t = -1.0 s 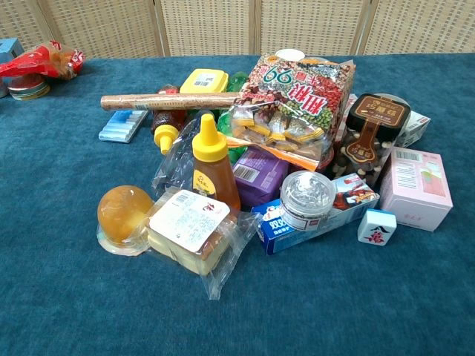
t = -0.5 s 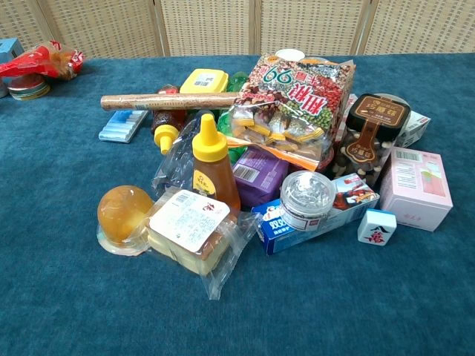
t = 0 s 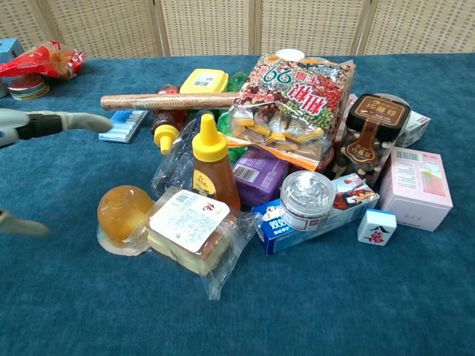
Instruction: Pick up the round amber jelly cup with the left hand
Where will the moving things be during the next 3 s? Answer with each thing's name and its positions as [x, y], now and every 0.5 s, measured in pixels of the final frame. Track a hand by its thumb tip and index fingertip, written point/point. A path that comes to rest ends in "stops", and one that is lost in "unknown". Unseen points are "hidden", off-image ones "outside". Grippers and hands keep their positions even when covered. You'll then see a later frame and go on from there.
round amber jelly cup: [125, 220] [125, 220] [125, 220] [125, 220] [118, 234] [111, 203] [87, 127]
left robot hand: [49, 231]/[111, 126] [85, 250]/[151, 147] [69, 276]/[145, 174] [78, 286]/[154, 188] [118, 261]/[151, 210] [111, 230]/[139, 183] [91, 154]/[115, 106]

